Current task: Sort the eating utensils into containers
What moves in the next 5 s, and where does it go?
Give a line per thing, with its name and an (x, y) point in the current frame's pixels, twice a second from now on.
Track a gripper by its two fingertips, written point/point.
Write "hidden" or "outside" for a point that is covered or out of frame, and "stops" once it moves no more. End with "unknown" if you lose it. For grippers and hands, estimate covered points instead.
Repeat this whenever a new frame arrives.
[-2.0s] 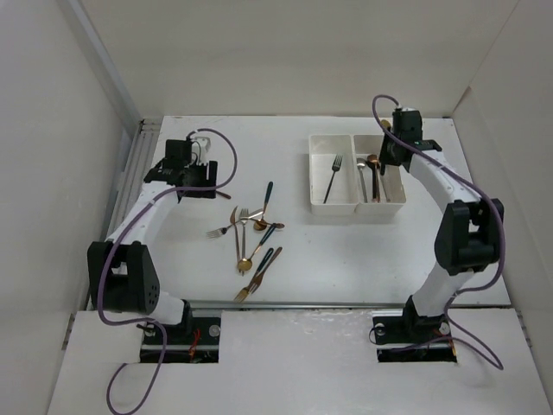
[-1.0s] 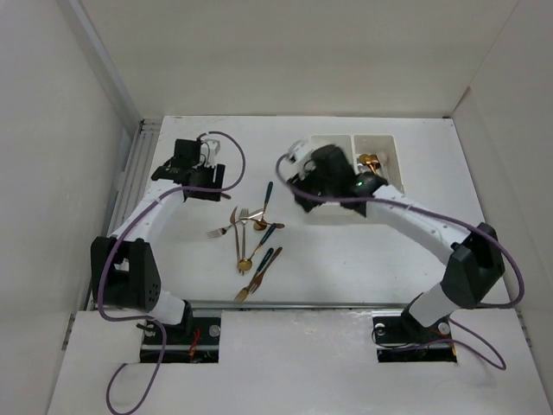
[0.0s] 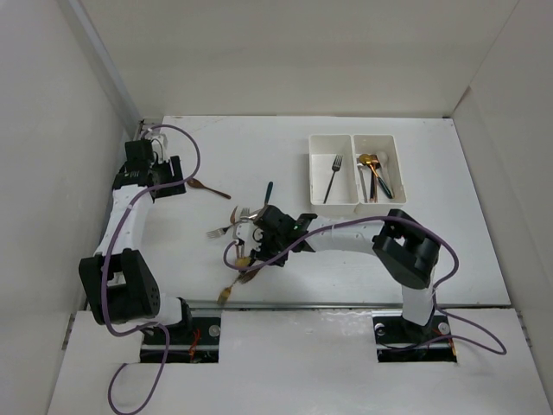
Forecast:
brown wooden fork: (261, 266) (266, 258) (283, 199) (321, 154) (319, 173) stops
gold fork with green handle: (238, 279) (240, 247) (240, 247) (240, 247) (240, 247) (240, 247) (240, 247) (233, 238) (254, 208) (335, 148) (334, 175)
gold spoon with green handle: (256, 247) (251, 235) stops
copper fork: (236, 237) (234, 237) (234, 237) (234, 237) (234, 237) (234, 237) (234, 237) (232, 231) (230, 226) stops
wide silver fork: (235, 224) (235, 224) (235, 224) (235, 224) (235, 224) (235, 224) (235, 224) (234, 214) (233, 207) stops
robot's left gripper: (162, 192)/(182, 188) (162, 191)/(182, 188) (162, 191)/(182, 188) (162, 192)/(183, 189) (162, 196)/(185, 192) (161, 197)/(184, 193) (159, 198)/(182, 193) (159, 198)/(182, 193) (159, 197)/(182, 193) (170, 177)/(192, 171) (196, 194)/(216, 187)
robot's right gripper: (269, 263)/(270, 256) (275, 260)/(275, 260) (274, 237)/(274, 236) (331, 157)/(331, 157) (323, 156)/(342, 156) (253, 244)/(261, 232) (254, 254)/(259, 244) (251, 252)/(251, 251) (249, 211)/(249, 209) (334, 158)/(335, 158) (328, 176)/(340, 177)

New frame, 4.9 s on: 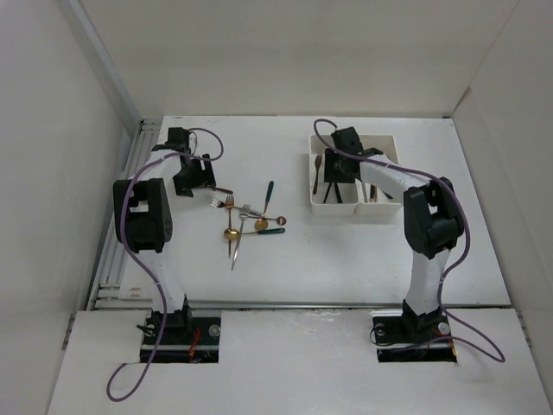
brown wooden spoon: (209, 186) (212, 184) (215, 180) (215, 176) (214, 147) (233, 128) (242, 135) (249, 141) (357, 131) (372, 174) (371, 187)
robot's left gripper: (194, 195)/(214, 189) (198, 189)/(217, 183) (210, 180)/(219, 180) (212, 176)/(214, 176) (214, 151)/(216, 150) (234, 117)/(237, 117) (243, 135)/(245, 135) (246, 142)/(247, 141) (203, 143)/(230, 136) (187, 152)/(214, 145) (176, 168)/(203, 161)
robot's right gripper: (327, 180)/(339, 180) (331, 171)/(343, 172) (334, 168)/(346, 169) (339, 165)/(351, 166) (313, 157)/(337, 153) (239, 164)/(260, 157) (233, 155)/(247, 153) (240, 154)/(240, 154) (351, 130)/(352, 130) (375, 178)/(388, 177) (307, 161)/(322, 153)

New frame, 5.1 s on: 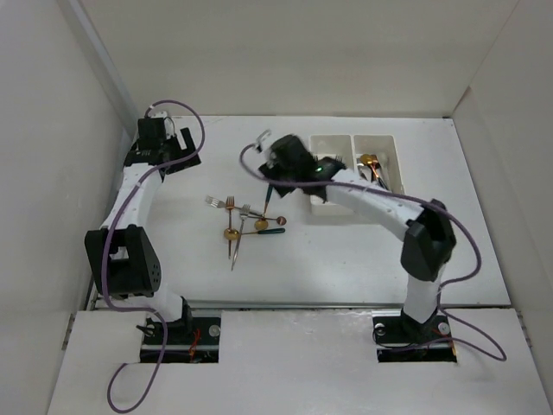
gold spoon with green handle: (254, 233) (254, 233) (255, 227) (253, 216) (312, 165) (379, 150) (376, 170) (372, 175) stops
copper fork: (230, 226) (230, 226) (230, 226) (230, 226) (230, 226) (230, 226) (230, 226) (230, 225) (231, 225) (236, 198) (242, 164)
robot's left gripper: (170, 168)/(197, 160) (155, 172)/(182, 161) (156, 172)/(182, 161) (155, 172)/(181, 161) (155, 172)/(182, 161) (181, 177)/(204, 173) (214, 209)/(235, 212) (224, 220)/(236, 221) (233, 218)/(235, 218) (230, 172)/(232, 172) (243, 150)/(244, 149)
robot's right gripper: (277, 185)/(287, 175) (264, 236)/(271, 224) (267, 235)/(268, 233) (266, 242)/(267, 240) (324, 148)/(326, 148) (381, 166)/(384, 166) (375, 173)/(386, 174) (379, 157)/(391, 158) (382, 156)/(393, 157) (306, 161)/(332, 153) (231, 173)/(250, 164)

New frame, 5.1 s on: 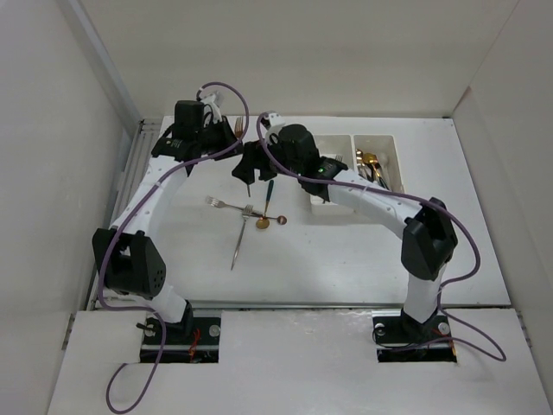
copper fork: (244, 156) (247, 156) (318, 143) (333, 154) (328, 171) (326, 180) (326, 180) hidden hidden hidden (325, 180)
slim silver fork: (240, 236) (240, 236) (240, 236) (240, 236) (240, 236) (240, 236) (239, 235) (244, 206) (249, 176) (280, 155) (328, 154)
robot's left gripper: (243, 150)/(245, 149) (247, 153)/(249, 152) (216, 163)/(243, 157) (204, 172)/(230, 164) (230, 209)/(251, 214) (242, 229)/(253, 233) (244, 227)/(246, 228) (240, 158)/(242, 158) (248, 156)/(250, 155) (238, 161)/(262, 156) (203, 161)/(232, 153)
robot's right gripper: (233, 172)/(250, 165) (244, 172)/(244, 172) (322, 149)/(323, 149) (330, 171)/(342, 171) (329, 151)/(350, 151) (339, 163)/(361, 163) (343, 160)/(365, 160) (271, 178)/(294, 167) (240, 173)/(256, 167) (252, 174)/(252, 174) (332, 158)/(332, 158)

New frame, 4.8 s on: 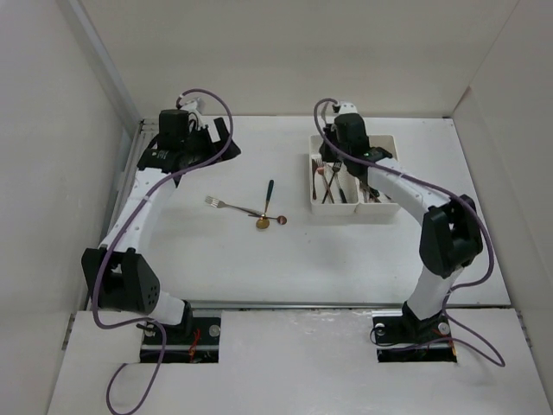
slim silver fork: (327, 143) (330, 179) stops
wide silver fork: (233, 207) (233, 207) (233, 207) (233, 207) (234, 208) (256, 163) (305, 136) (333, 178) stops
gold spoon with green handle: (266, 205) (266, 205) (266, 205) (266, 205) (268, 214) (269, 216) (269, 216) (269, 216) (269, 216) (268, 217) (265, 222)
small copper spoon: (269, 219) (269, 219) (269, 219) (269, 219) (267, 228) (267, 230) stops
robot's left gripper: (212, 158)/(240, 151) (195, 165)/(224, 155) (195, 201)/(222, 188) (147, 200)/(168, 176) (153, 200)/(173, 176) (154, 199)/(174, 175) (183, 168)/(209, 165) (248, 174)/(253, 201) (248, 167)/(257, 186) (186, 170)/(206, 178) (188, 170)/(208, 178)
robot's right gripper: (320, 150)/(321, 150) (327, 173)/(345, 172) (272, 173)/(293, 163) (233, 211)/(248, 198) (236, 210)/(236, 210) (227, 197)/(227, 197) (329, 135)/(329, 135) (324, 169)/(340, 170) (302, 168)/(320, 167) (259, 207)/(273, 203) (263, 213)/(263, 213)

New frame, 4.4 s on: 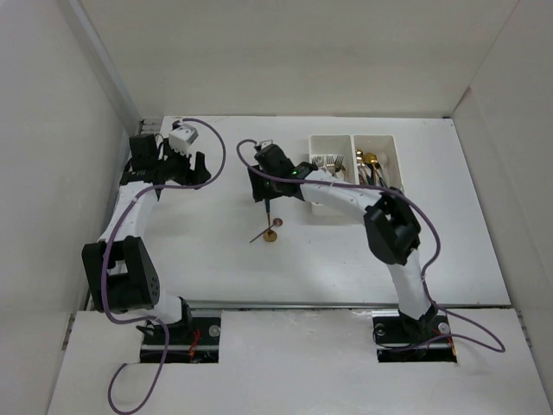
gold spoon with green handle: (269, 216) (266, 221) (263, 226) (261, 230) (261, 230) (263, 227) (265, 206) (268, 172) (271, 138) (320, 142) (326, 139)
small copper spoon: (267, 230) (266, 233) (266, 235) (265, 238) (265, 238) (265, 237) (265, 229) (265, 217) (265, 205) stops
robot's left gripper: (191, 165)/(210, 175) (188, 170)/(208, 178) (188, 179)/(205, 192) (198, 191)/(208, 213) (251, 203)/(247, 227) (254, 221)/(251, 228) (247, 215)/(247, 218) (229, 180)/(230, 184) (264, 148)/(267, 150) (321, 154)/(322, 154) (326, 150)/(328, 150)
robot's right gripper: (256, 195)/(270, 191) (264, 212)/(268, 211) (254, 223)/(256, 221) (255, 221)/(265, 210) (307, 156)/(324, 150) (328, 157)/(347, 153) (329, 158)/(349, 154) (329, 158)/(348, 154) (335, 153)/(356, 151) (343, 153)/(365, 152) (317, 170)/(332, 169)

